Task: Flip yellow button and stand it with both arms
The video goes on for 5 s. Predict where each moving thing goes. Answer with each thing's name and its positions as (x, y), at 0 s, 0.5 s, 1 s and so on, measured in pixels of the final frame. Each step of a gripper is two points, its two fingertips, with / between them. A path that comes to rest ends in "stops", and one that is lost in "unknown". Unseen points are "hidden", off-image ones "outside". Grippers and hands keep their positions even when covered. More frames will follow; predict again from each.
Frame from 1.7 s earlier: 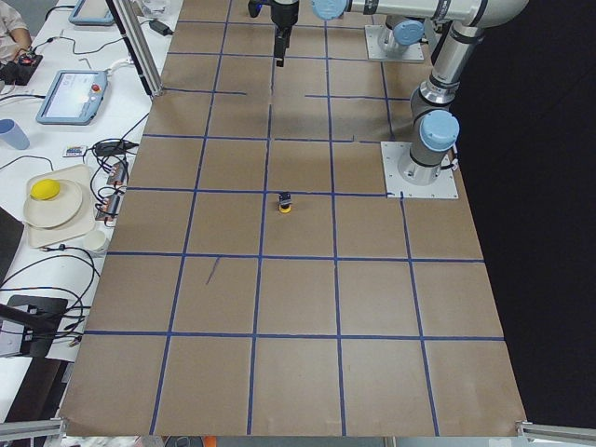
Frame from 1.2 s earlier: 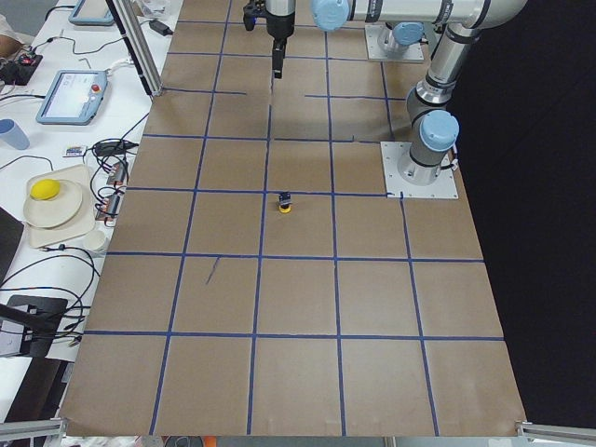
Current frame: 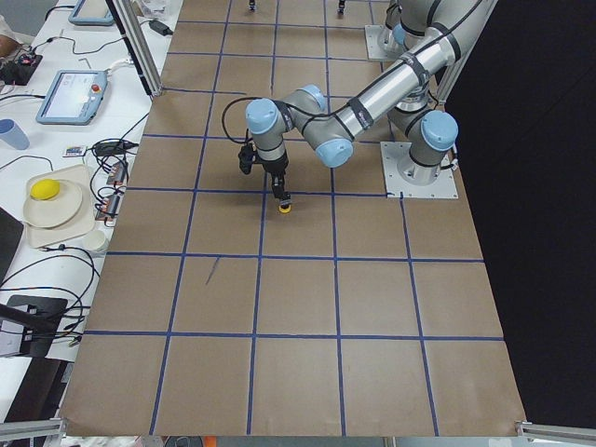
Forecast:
yellow push button with black body: (285, 202) (285, 201) (286, 200) (282, 158) (276, 98) hidden hidden hidden hidden hidden hidden
robot's left gripper: (283, 198)/(283, 176) (285, 209)/(284, 188) (287, 204)/(287, 195) (280, 170)/(280, 161) (278, 109)/(277, 100) (278, 51)/(278, 42) (282, 16)/(282, 8) (286, 3)/outside outside stops

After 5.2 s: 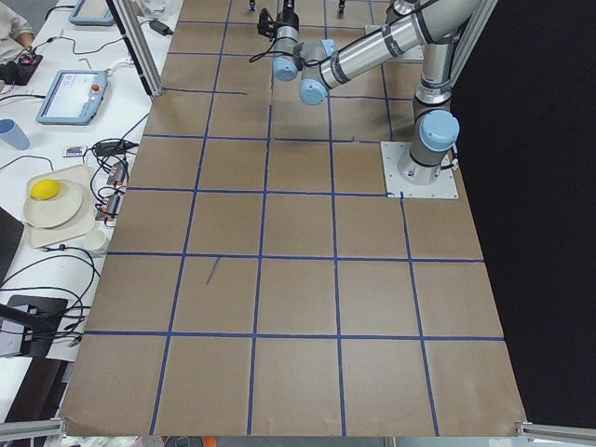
robot's left gripper: outside outside outside (290, 3)/outside (290, 23)/outside (287, 65)/(284, 43) (294, 73)/(291, 55) stops
robot's right gripper: outside outside outside outside outside outside outside outside outside outside (291, 0)/outside

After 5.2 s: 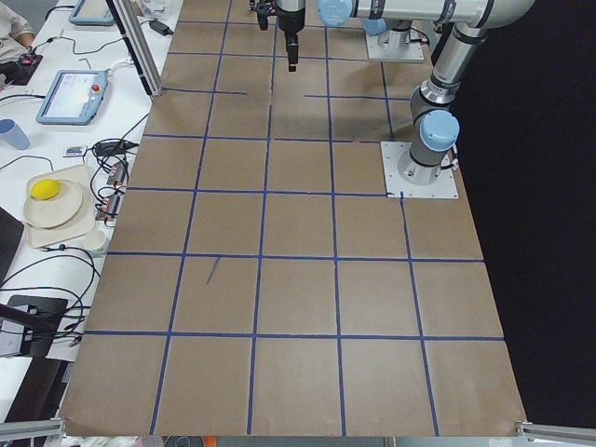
robot's right gripper: (291, 1)/outside (293, 2)/outside outside outside outside outside outside outside outside outside outside

